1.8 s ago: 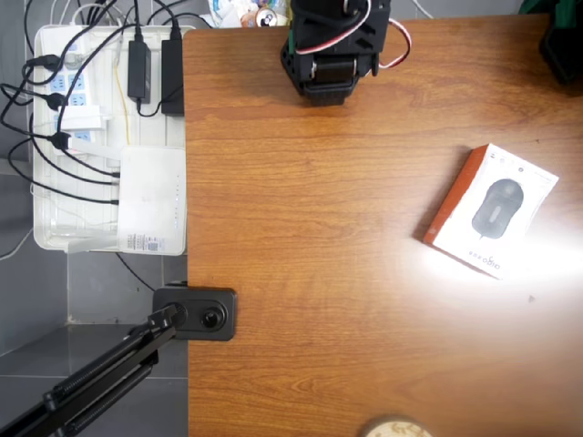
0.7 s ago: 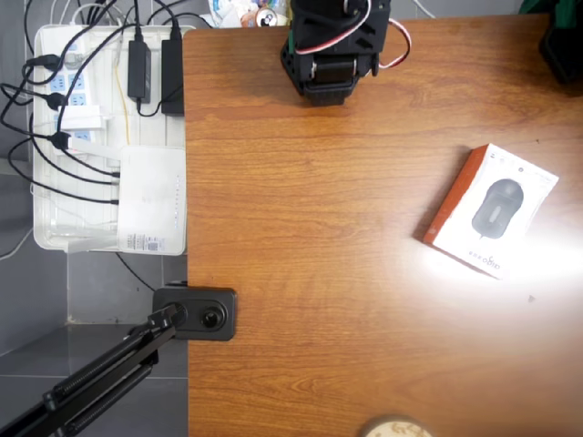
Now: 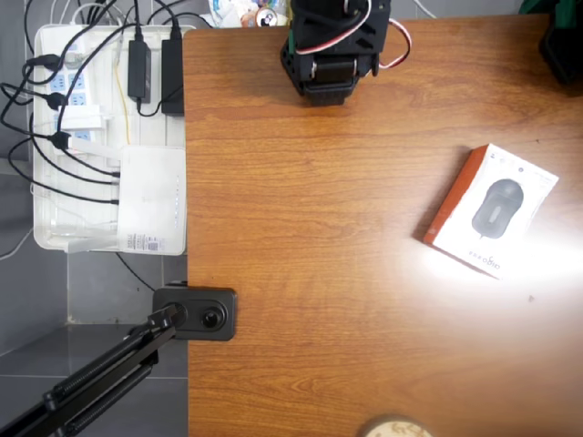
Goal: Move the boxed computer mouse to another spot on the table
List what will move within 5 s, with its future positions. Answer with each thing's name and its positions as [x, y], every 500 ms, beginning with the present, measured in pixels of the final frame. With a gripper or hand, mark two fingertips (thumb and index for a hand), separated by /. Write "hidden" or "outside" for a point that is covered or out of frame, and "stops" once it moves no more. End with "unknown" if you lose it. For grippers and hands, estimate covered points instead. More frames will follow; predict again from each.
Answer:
black robot gripper: outside outside outside outside outside outside outside [581, 330]/[581, 287] [513, 274]/[570, 253] [466, 198]/[547, 217] [459, 169]/[531, 206]

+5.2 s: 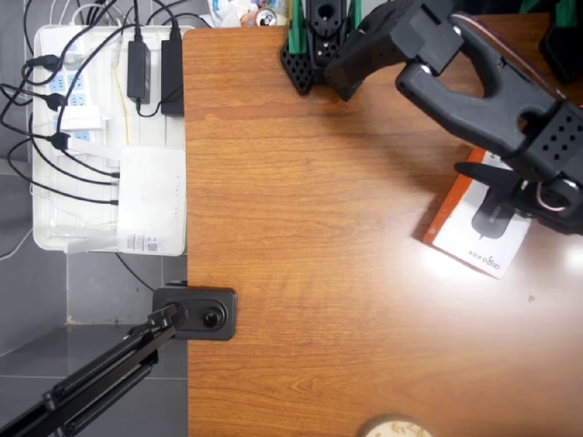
white and orange mouse box: [490, 209] [491, 226] [493, 242] [379, 368] [243, 201] [248, 201] [250, 206] [251, 210] [253, 215] stops
black robot gripper: [455, 167]/[527, 206] [453, 192]/[525, 221] [452, 218]/[524, 237] [346, 344]/[392, 351] [221, 191]/[248, 231] [239, 175]/[250, 233] [261, 154]/[274, 191] [284, 132]/[298, 148] [307, 111]/[322, 106] outside outside
human hand: outside outside outside outside [579, 178]/[575, 198] [580, 198]/[573, 212] outside outside outside outside outside

